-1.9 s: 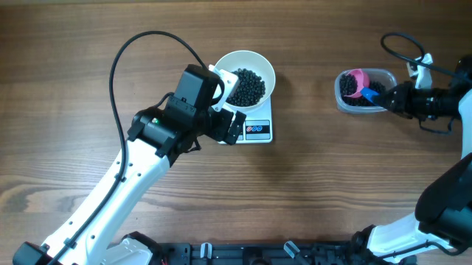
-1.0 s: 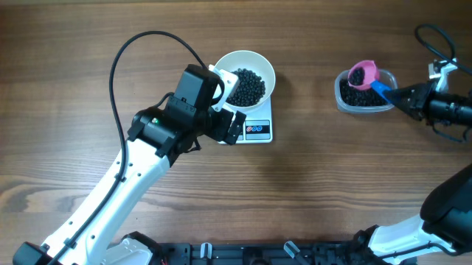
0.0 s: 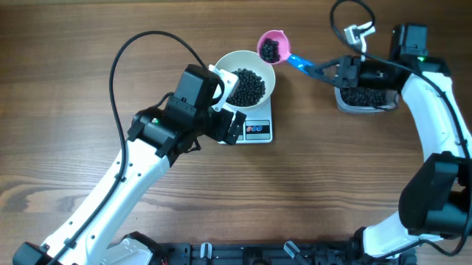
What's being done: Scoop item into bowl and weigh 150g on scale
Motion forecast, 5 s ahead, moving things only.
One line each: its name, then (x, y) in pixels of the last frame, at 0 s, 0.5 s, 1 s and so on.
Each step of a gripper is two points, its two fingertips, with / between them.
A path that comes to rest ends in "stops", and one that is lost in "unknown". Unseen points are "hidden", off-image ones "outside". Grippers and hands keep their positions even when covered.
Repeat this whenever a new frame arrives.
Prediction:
pink scoop with blue handle: (282, 52) (270, 52) (258, 59) (257, 52) (271, 35) (303, 24) (379, 32) (358, 33) (363, 44) (380, 75) (383, 83)
right gripper: (305, 71)/(310, 66) (290, 71)/(294, 67) (278, 76)/(281, 72) (280, 70)/(283, 66) (294, 56)/(297, 52) (322, 48)/(326, 44) (387, 58)/(391, 55) (369, 57)/(373, 54) (372, 66)/(377, 62) (383, 90)/(387, 86) (385, 97)/(389, 93)

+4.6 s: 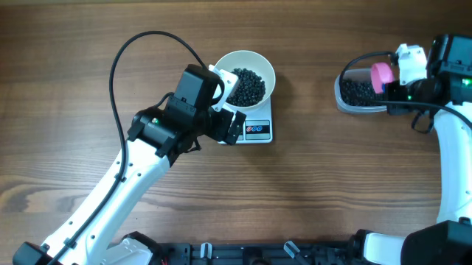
pink scoop with blue handle: (382, 78) (383, 85) (376, 89) (365, 90) (356, 91) (357, 91) (359, 91) (359, 90) (359, 89) (355, 81) (351, 70)
right gripper: (384, 92)/(388, 88) (386, 98)/(390, 95) (380, 103)/(384, 99) (369, 107)/(373, 103) (362, 110)/(365, 106) (366, 110)/(369, 106) (370, 110)/(374, 105) (370, 108)/(373, 104) (369, 108)/(373, 103) (367, 101)/(371, 96) (364, 92)/(368, 87)

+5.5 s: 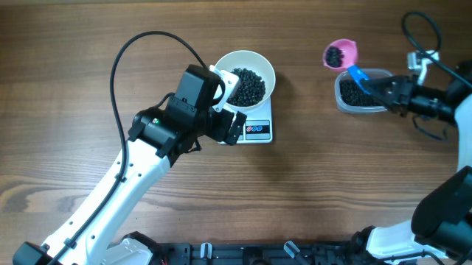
pink scoop with blue handle: (346, 60) (290, 66) (260, 64) (266, 57) (260, 51) (259, 50) (259, 49) (259, 49) (260, 48) (261, 47) (297, 57)
right gripper: (361, 83)/(366, 79) (308, 86)/(312, 81) (279, 84)/(283, 79) (283, 79)/(287, 74) (280, 74)/(283, 70) (281, 73)/(285, 69) (283, 71)/(286, 68) (283, 71)/(286, 67) (285, 69)/(288, 66) (286, 68)/(289, 65) (315, 76)/(318, 73)

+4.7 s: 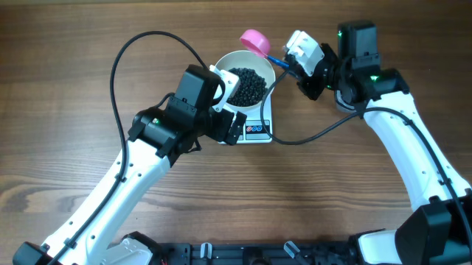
pink scoop with blue handle: (260, 46) (322, 63) (383, 80) (371, 87) (358, 93) (359, 93) (364, 89) (353, 74) (329, 55) (274, 66) (260, 66)
right gripper: (286, 68)/(289, 65) (334, 82)/(338, 78) (382, 95)/(386, 92) (372, 102)/(376, 98) (361, 108)/(365, 105) (366, 108)/(369, 104) (375, 107)/(380, 103) (367, 97)/(372, 92) (346, 81)/(351, 77) (296, 88)/(300, 83) (279, 85)/(282, 81)

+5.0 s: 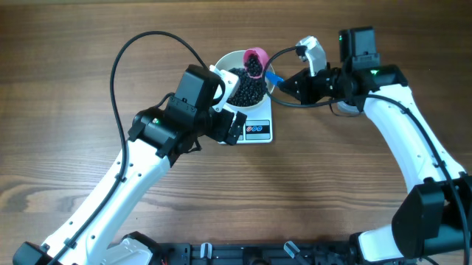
pink scoop with blue handle: (260, 66) (263, 58) (261, 58) (262, 57) (259, 58) (254, 59) (255, 59) (258, 57) (294, 39) (341, 44) (380, 72)
right gripper: (279, 85)/(282, 81) (281, 80)/(285, 76) (280, 79)/(283, 75) (281, 79)/(285, 74) (279, 79)/(283, 75) (276, 80)/(280, 76) (276, 80)/(280, 76) (276, 79)/(280, 74) (308, 64)/(313, 60) (351, 69)/(355, 65) (387, 93)/(391, 88)

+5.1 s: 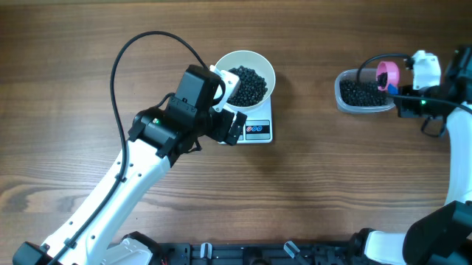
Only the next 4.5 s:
pink scoop with blue handle: (388, 77) (389, 73) (370, 44) (312, 15) (255, 45) (251, 74) (252, 75) (253, 76) (252, 71) (254, 63)
right gripper: (394, 97)/(398, 93) (386, 94)/(391, 90) (373, 66)/(378, 63) (326, 41)/(331, 38) (274, 70)/(278, 67) (268, 91)/(272, 88) (268, 92)/(272, 89) (268, 93)/(272, 90) (268, 88)/(272, 85) (271, 85)/(274, 81)

